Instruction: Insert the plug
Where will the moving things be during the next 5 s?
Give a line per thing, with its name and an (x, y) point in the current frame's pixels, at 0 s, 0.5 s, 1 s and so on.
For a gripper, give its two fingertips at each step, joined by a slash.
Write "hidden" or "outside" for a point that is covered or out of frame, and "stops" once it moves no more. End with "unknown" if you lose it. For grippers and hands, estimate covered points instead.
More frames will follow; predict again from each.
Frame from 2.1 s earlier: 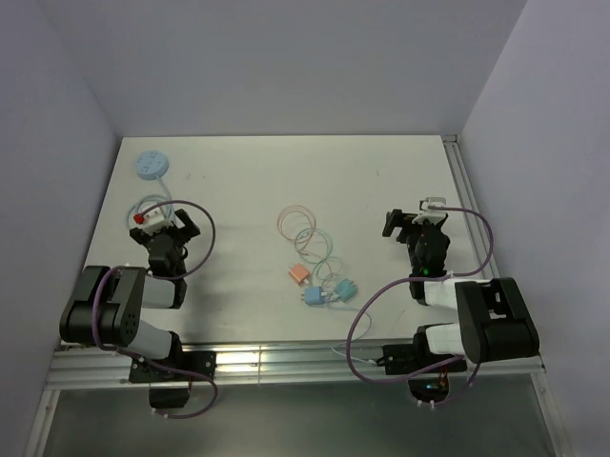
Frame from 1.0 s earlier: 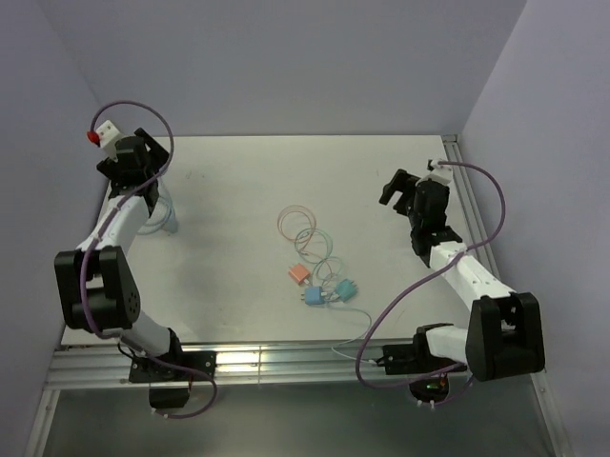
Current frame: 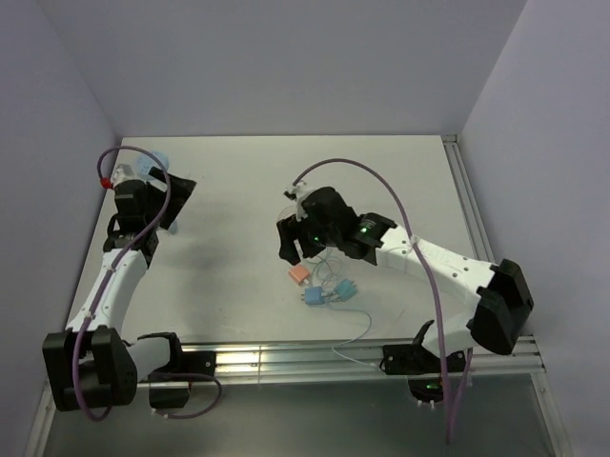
orange charger plug: (299, 274) (299, 274) (299, 274) (301, 276) hidden (317, 94) (308, 96) (289, 185) (281, 208) (277, 216) (274, 215)
robot's left gripper: (178, 206)/(193, 183) (194, 207)/(215, 192) (197, 213)/(219, 199) (197, 213)/(220, 199) (200, 214)/(222, 201) (212, 209)/(232, 200) (234, 187)/(244, 188) (251, 196)/(260, 192) (270, 210)/(279, 207) (277, 216)/(284, 212) (278, 213)/(281, 211)
robot's right gripper: (281, 254)/(301, 241) (287, 273)/(302, 263) (292, 276)/(307, 267) (292, 278)/(304, 270) (278, 207)/(292, 199) (314, 94)/(333, 87) (291, 123)/(306, 110) (282, 206)/(288, 188) (280, 222)/(285, 205) (278, 226)/(282, 210) (276, 224)/(285, 205)

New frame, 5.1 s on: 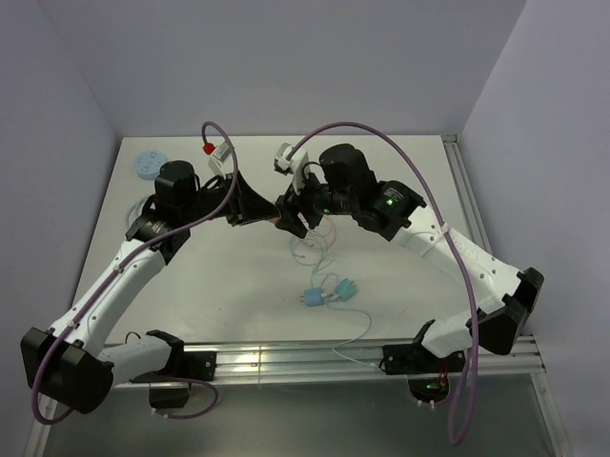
orange charger plug: (274, 215) (265, 210) (258, 207) (258, 207) (258, 211) (257, 211) (257, 211) (260, 208) (272, 209) (285, 213) (284, 220)
robot's left gripper: (277, 212)/(281, 210) (264, 204)/(268, 205) (254, 202)/(257, 205) (257, 204)/(258, 206) (258, 207)/(258, 209) (258, 207)/(258, 209) (259, 208)/(259, 210) (248, 202)/(258, 204) (177, 178)/(205, 157) (138, 216)/(154, 196) (138, 175)/(152, 159)
robot's right gripper: (277, 223)/(289, 202) (288, 216)/(309, 200) (279, 228)/(284, 221) (274, 217)/(277, 210) (270, 209)/(271, 203) (265, 209)/(265, 205) (264, 211)/(264, 207) (264, 206)/(266, 202) (275, 211)/(282, 208) (288, 214)/(295, 212) (287, 219)/(293, 216)

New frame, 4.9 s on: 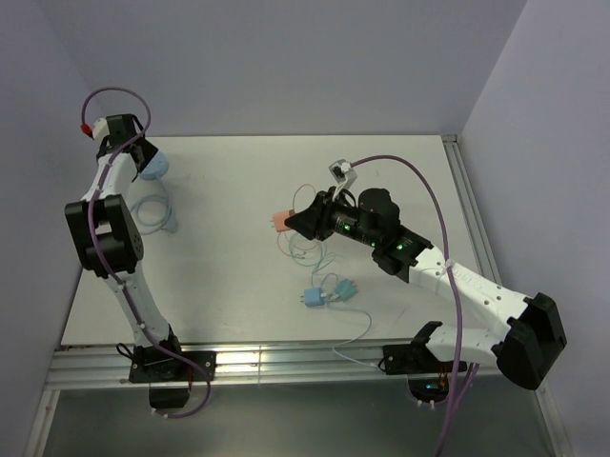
orange charger plug: (283, 221) (290, 216) (288, 217) (283, 213) (276, 207) (256, 206) (245, 209) (243, 215) (246, 221) (261, 222) (268, 222)
round blue power socket: (152, 166) hidden hidden hidden (213, 208) (218, 224) (221, 228) (220, 228) (232, 231) (242, 234) (248, 235)
robot's left gripper: (135, 173)/(149, 156) (152, 188)/(165, 176) (162, 186)/(163, 184) (175, 192)/(175, 192) (212, 230)/(212, 230) (217, 254)/(223, 251) (198, 226)/(213, 214) (193, 215)/(197, 210) (212, 227)/(215, 223) (221, 240)/(224, 236) (224, 250)/(226, 248)
robot's right gripper: (286, 219)/(293, 216) (293, 215)/(300, 212) (292, 215)/(299, 212) (288, 218)/(295, 215) (278, 206)/(285, 202) (256, 210)/(264, 207) (246, 208)/(254, 207) (241, 207)/(249, 209) (245, 216)/(253, 220) (260, 219)/(269, 222) (270, 221)/(280, 223)

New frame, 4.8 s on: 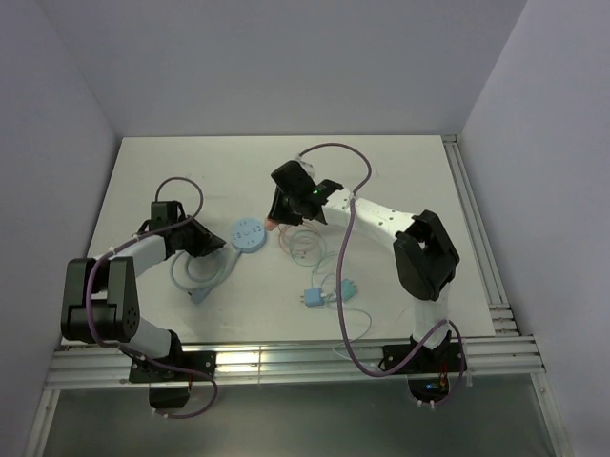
orange charger plug: (272, 223) (260, 219) (258, 223) (257, 224) (257, 224) (257, 222) (257, 221) (257, 226) (256, 230) (253, 231) (251, 231)
robot's left gripper: (222, 244)/(223, 242) (225, 253)/(231, 247) (225, 260)/(235, 251) (226, 264)/(235, 255) (228, 265)/(237, 258) (236, 260)/(237, 260) (241, 257)/(241, 257) (242, 260)/(242, 260) (243, 269)/(243, 269) stops
robot's right gripper: (270, 218)/(279, 220) (258, 216)/(267, 215) (254, 219)/(263, 217) (255, 219)/(264, 216) (251, 222)/(259, 220) (251, 222)/(260, 219) (253, 218)/(262, 215) (251, 222)/(259, 218) (252, 226)/(260, 221) (249, 227)/(256, 223) (247, 230)/(255, 225)

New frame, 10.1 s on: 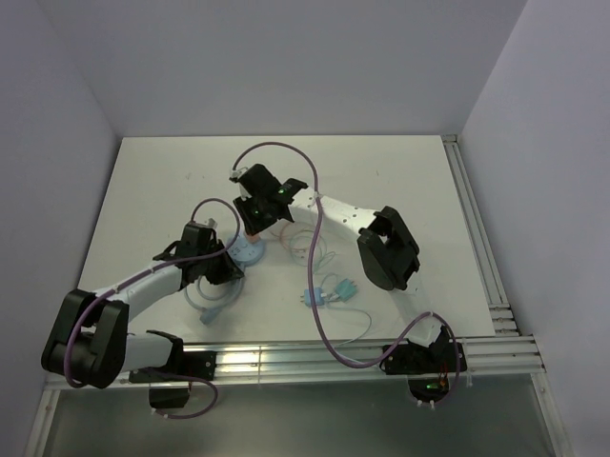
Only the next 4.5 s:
robot's left gripper: (240, 275)/(242, 274) (226, 270)/(241, 261) (237, 250)/(237, 250) (238, 244)/(238, 244) stops

